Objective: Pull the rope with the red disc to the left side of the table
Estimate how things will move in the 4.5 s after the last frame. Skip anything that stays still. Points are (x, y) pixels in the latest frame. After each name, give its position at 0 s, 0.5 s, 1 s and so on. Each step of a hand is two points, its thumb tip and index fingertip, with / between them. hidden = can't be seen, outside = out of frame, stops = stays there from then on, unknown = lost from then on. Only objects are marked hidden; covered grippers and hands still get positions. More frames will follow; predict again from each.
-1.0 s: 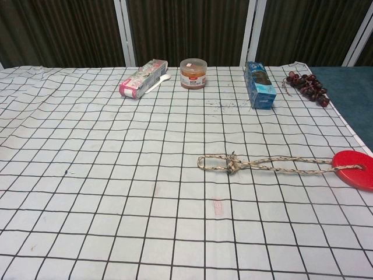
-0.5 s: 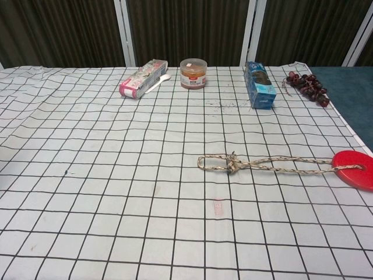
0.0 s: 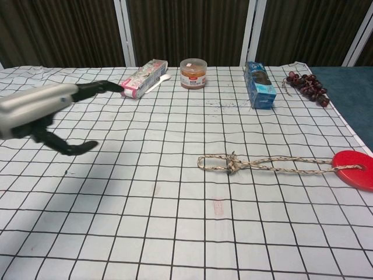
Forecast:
red disc: (358, 170) (358, 170) (358, 170) (358, 170) (358, 170) (346, 169) (219, 164) (87, 160) (34, 162) (13, 163)
knotted beige rope: (274, 165) (274, 165) (274, 165) (274, 165) (274, 166) (259, 159) (139, 144) (33, 143) (13, 155) (6, 163)
robot hand: (97, 143)/(124, 90) (185, 157)/(210, 113) (202, 161)/(220, 129) (203, 165)/(213, 151) (208, 164)/(209, 162) (186, 152)/(186, 151) (131, 129)/(132, 127) outside outside outside

